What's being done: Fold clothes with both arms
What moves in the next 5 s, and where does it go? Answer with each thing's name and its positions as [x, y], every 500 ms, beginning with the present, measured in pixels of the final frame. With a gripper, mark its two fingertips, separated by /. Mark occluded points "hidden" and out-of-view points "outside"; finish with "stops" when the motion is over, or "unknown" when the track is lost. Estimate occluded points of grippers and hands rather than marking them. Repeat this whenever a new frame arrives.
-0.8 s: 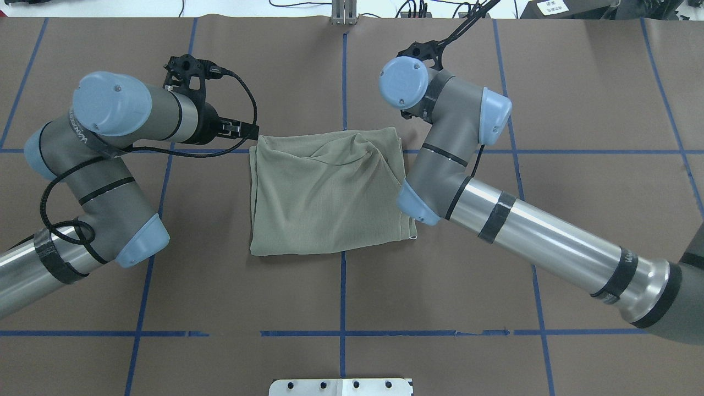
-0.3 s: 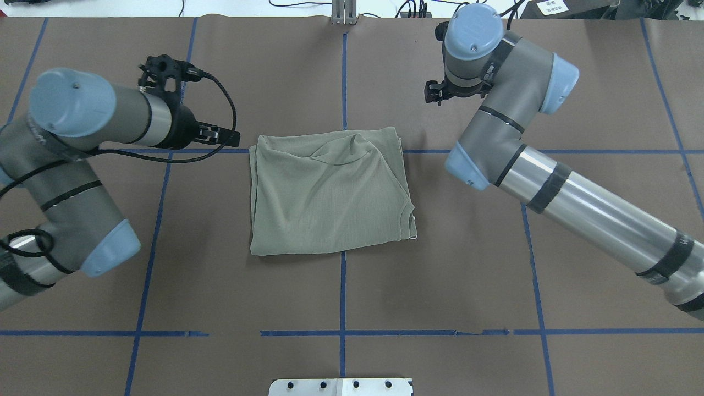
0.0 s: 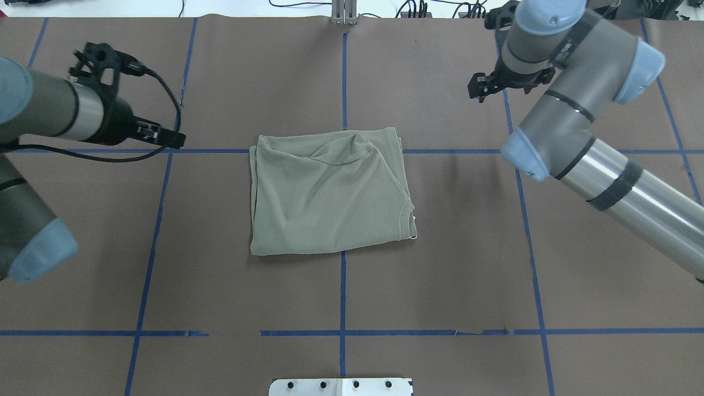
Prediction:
robot's left gripper: [137, 125]/[178, 140] outside outside outside outside outside outside outside outside outside outside
robot's right gripper: [485, 99]/[527, 90] [615, 106]/[660, 90] outside outside outside outside outside outside stops

